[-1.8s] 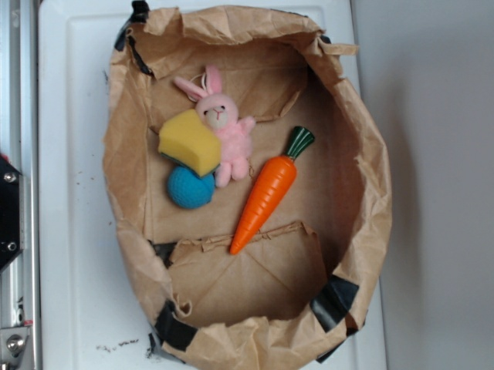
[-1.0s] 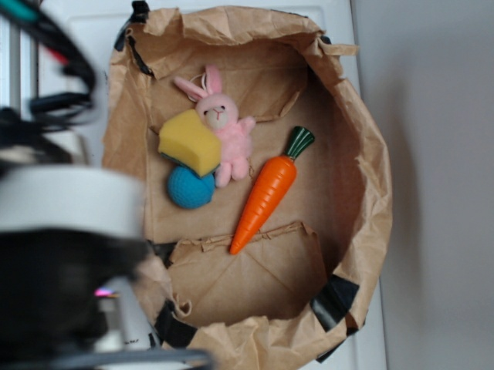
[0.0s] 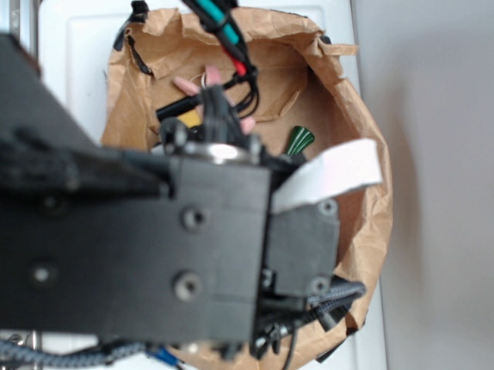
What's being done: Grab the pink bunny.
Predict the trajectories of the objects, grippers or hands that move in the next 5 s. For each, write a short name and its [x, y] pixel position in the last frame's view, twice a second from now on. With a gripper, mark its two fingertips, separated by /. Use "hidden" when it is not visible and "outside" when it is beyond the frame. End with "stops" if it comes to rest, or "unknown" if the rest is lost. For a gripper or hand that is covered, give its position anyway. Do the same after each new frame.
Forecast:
pink plush bunny: [223, 129] hidden hidden hidden [223, 128] [227, 121] [228, 116] [233, 108] [239, 108] [237, 113] [232, 120]
yellow sponge: [190, 143] hidden hidden hidden [188, 142] [189, 141] [188, 143] [195, 141] [206, 138] [200, 137] [184, 138]
blue ball: hidden hidden [191, 186] [191, 186] [189, 185] [188, 186] [189, 186] [193, 185] [201, 183] [195, 183] [180, 185]
robot's right gripper: [207, 178]/[254, 273] [215, 158]/[274, 223] [229, 134]/[292, 181] [229, 133]/[292, 180] [217, 117]/[278, 160] [219, 114]/[276, 157] [214, 107]/[271, 150] [218, 94]/[275, 136] [227, 95]/[281, 135] [236, 107]/[276, 134] [229, 120]/[263, 143]

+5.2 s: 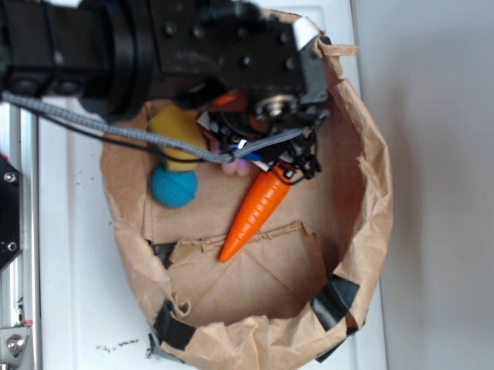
yellow sponge: [178, 138] [183, 136] [189, 135] [188, 135] [187, 135] [186, 135] [181, 138] [179, 139] [171, 144] stops
blue ball: [174, 185] [185, 182] [197, 180] [196, 180] [194, 180] [193, 181] [190, 181] [188, 182] [184, 187] [181, 183] [181, 183]
orange toy carrot: [263, 197] [263, 197] [263, 197] [263, 198] [262, 200] [263, 202] [276, 211] [263, 196] [262, 196] [259, 193] [259, 193]
robot's right gripper: [232, 129]/[259, 147] [250, 117]/[270, 130] [228, 112]/[266, 136] [221, 102]/[284, 142] [219, 113]/[277, 150] [220, 116]/[276, 152] [224, 120]/[268, 147] [224, 123]/[264, 148] [219, 129]/[256, 151] [229, 130]/[249, 142] [223, 116]/[253, 132]

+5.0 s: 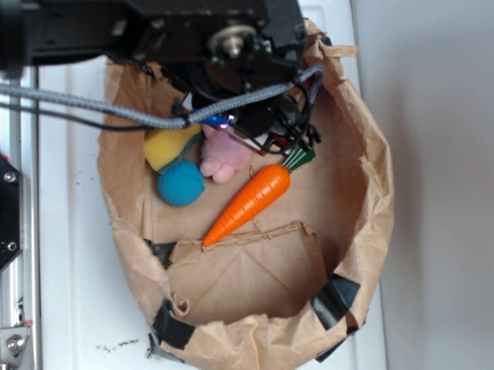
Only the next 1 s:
yellow sponge: [173, 142] [173, 141] [166, 133]
orange toy carrot: [259, 193] [259, 195] [256, 210]
robot's right gripper: [223, 116]/[253, 132] [206, 117]/[264, 144] [215, 127]/[275, 157]

